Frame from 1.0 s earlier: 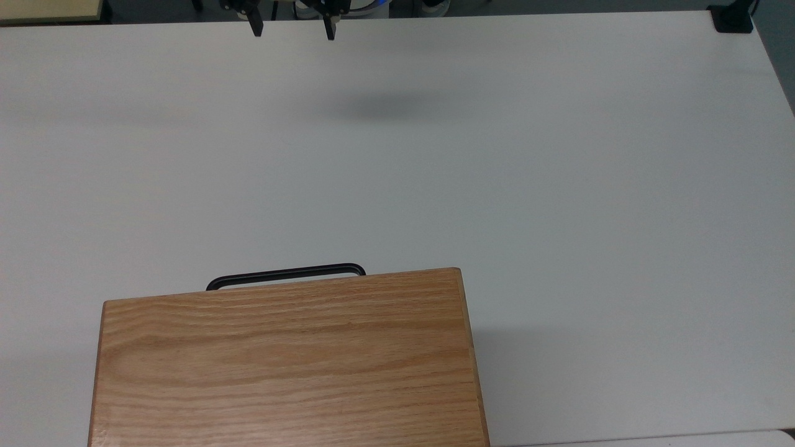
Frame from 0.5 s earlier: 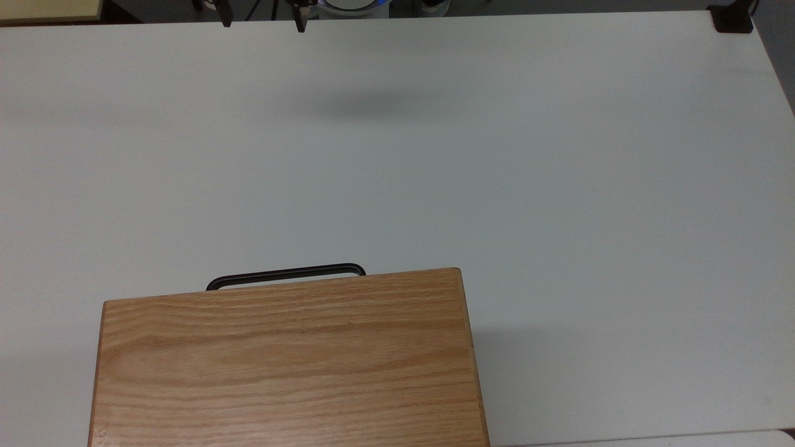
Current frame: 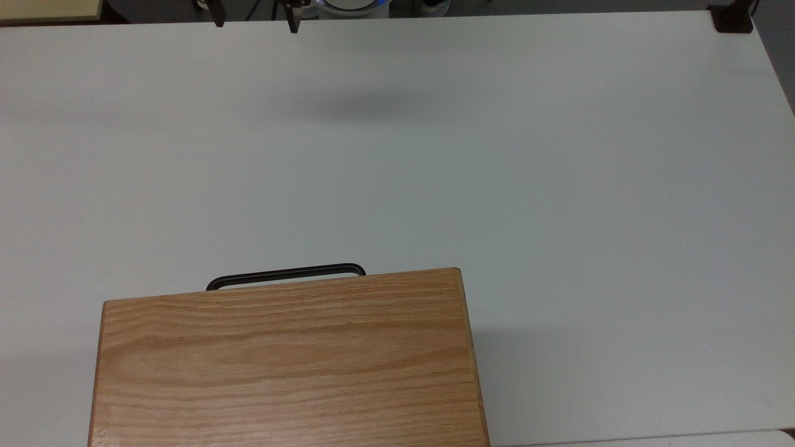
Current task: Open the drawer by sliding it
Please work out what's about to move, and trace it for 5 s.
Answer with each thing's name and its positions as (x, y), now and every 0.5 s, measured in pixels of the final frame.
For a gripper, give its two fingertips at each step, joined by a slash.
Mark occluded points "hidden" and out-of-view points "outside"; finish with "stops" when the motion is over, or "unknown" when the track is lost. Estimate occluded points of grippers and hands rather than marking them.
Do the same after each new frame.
wooden drawer with black handle: (289, 376) (289, 376) (289, 376) (289, 376) (289, 376) (289, 376) (288, 377) (287, 361) (289, 297) (291, 232) (295, 198)
gripper: (226, 24)/(293, 29) (234, 26)/(301, 30) (241, 71)/(300, 86) (275, 154)/(293, 188) (303, 225)/(306, 259) (297, 268)/(294, 292) (277, 280)/(276, 289) (270, 268)/(269, 274) (271, 191)/(271, 196) (273, 129)/(273, 133) (279, 93)/(281, 98)

